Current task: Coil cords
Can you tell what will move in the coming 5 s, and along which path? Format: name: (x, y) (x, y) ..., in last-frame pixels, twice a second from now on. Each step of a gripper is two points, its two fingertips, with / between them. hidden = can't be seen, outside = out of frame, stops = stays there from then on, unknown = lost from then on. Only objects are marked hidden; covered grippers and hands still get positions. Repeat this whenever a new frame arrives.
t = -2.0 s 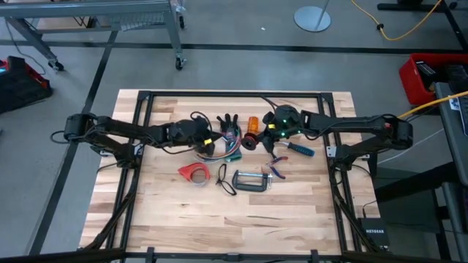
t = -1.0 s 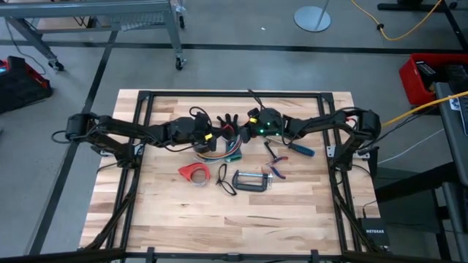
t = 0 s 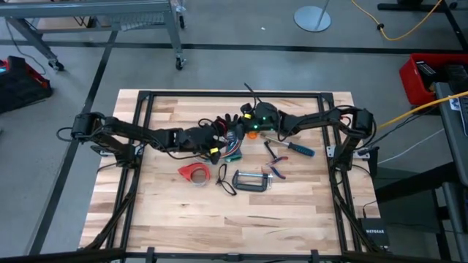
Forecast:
black spool of red wire: (219, 128) (224, 134) (229, 141) (233, 145) (233, 145) (233, 145) (233, 145) (233, 146) (233, 147) (237, 153) (252, 159)
robot's left gripper: (226, 145)/(226, 145) (224, 149)/(224, 149) (226, 148)/(226, 148) (228, 148)/(228, 148) (228, 143)/(229, 147) (228, 143)/(228, 143) (228, 144)/(228, 144) (229, 146)/(229, 146) (229, 148)/(229, 148) (230, 154)/(230, 154) (246, 161)/(246, 161)
robot's right gripper: (224, 124)/(224, 124) (228, 133)/(228, 133) (234, 141)/(234, 141) (236, 143)/(236, 143) (235, 143)/(235, 143) (235, 142)/(235, 142) (235, 142)/(234, 142) (236, 139)/(234, 138) (237, 126)/(236, 125) (239, 118)/(238, 117) (240, 114)/(239, 113)

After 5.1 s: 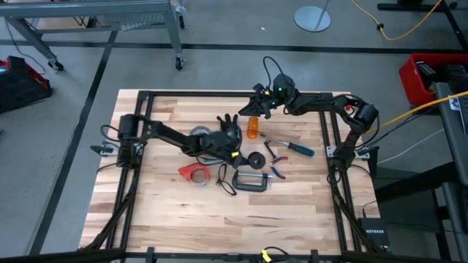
robot's left gripper: (251, 163)/(251, 163) (247, 167)/(247, 167) (242, 164)/(242, 164) (240, 164)/(243, 165) (241, 170)/(243, 170) (242, 149)/(244, 151) (204, 126)/(205, 129) (167, 122)/(167, 126) (167, 132)/(167, 135) (173, 139)/(173, 142) (177, 144)/(177, 147)
robot's right gripper: (240, 113)/(239, 113) (240, 114)/(239, 113) (240, 114)/(239, 113) (240, 114)/(239, 113) (241, 115)/(239, 114) (249, 109)/(247, 107) (282, 97)/(279, 94) (306, 104)/(305, 100) (316, 115)/(315, 111) (314, 120)/(313, 116) (299, 116)/(298, 113)

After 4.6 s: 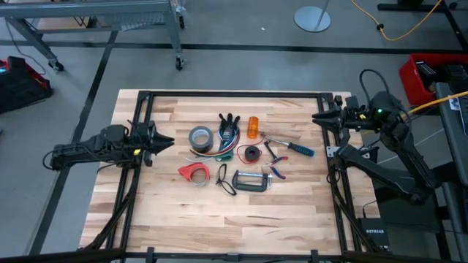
robot's left gripper: (174, 140)/(174, 143) (178, 145)/(177, 148) (179, 146)/(178, 149) (178, 150)/(177, 154) (178, 150)/(177, 154) (178, 150)/(177, 154) (179, 151)/(178, 155) (179, 154)/(178, 157) stops
robot's right gripper: (312, 120)/(312, 117) (296, 118)/(296, 115) (286, 132)/(285, 129) (276, 144)/(276, 140) (275, 148)/(275, 145) (278, 150)/(278, 147) (279, 153)/(279, 149) (279, 153)/(279, 150) (279, 153)/(279, 150) (283, 151)/(283, 147) (292, 146)/(291, 142)

